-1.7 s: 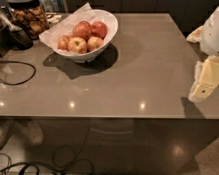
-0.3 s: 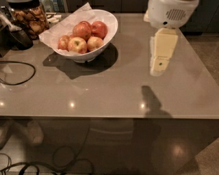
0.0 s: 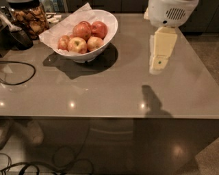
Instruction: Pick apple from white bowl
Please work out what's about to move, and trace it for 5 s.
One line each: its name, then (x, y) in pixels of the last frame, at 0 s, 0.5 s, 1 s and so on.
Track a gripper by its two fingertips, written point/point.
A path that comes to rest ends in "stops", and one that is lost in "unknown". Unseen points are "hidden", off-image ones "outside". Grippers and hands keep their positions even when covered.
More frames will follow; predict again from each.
robot gripper: (155, 72)/(155, 55) (136, 66)/(136, 48) (121, 60)/(121, 43) (117, 58)/(118, 42) (108, 52)/(109, 36) (98, 44)/(100, 29) (92, 39)/(94, 25) (88, 42)/(89, 28) (84, 45)/(86, 31) (83, 46)/(84, 32) (83, 46)/(84, 33)

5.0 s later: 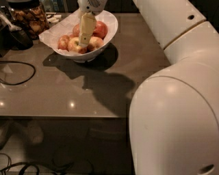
robot gripper: (83, 46)/(84, 33) (84, 48)/(85, 35) (83, 48)/(84, 35) (82, 48)/(83, 35) (82, 48)/(83, 36) (81, 49)/(82, 36) (81, 51)/(81, 37) (80, 52)/(80, 38) (79, 53)/(80, 39) (80, 54)/(80, 39) (80, 55)/(80, 40)

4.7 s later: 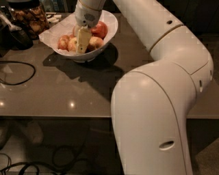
yellow-red apple: (78, 46) (78, 46) (78, 46) (78, 46) (77, 46) (76, 45) (75, 41) (77, 42) (80, 39) (88, 31) (93, 23)
robot gripper: (80, 54)/(80, 40) (80, 55)/(80, 40) (81, 55)/(80, 41) (81, 55)/(80, 41) (81, 55)/(80, 42) (79, 54)/(78, 42) (76, 51)/(76, 39) (77, 47)/(76, 37) (79, 42)/(79, 32) (86, 34)/(86, 26) (91, 25)/(91, 17)

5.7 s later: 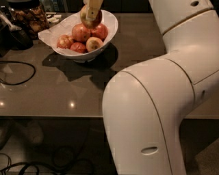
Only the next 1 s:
yellow-red apple: (91, 17) (85, 12) (75, 8)
robot gripper: (90, 20)/(90, 12) (84, 15)/(85, 8) (77, 10)/(77, 3)

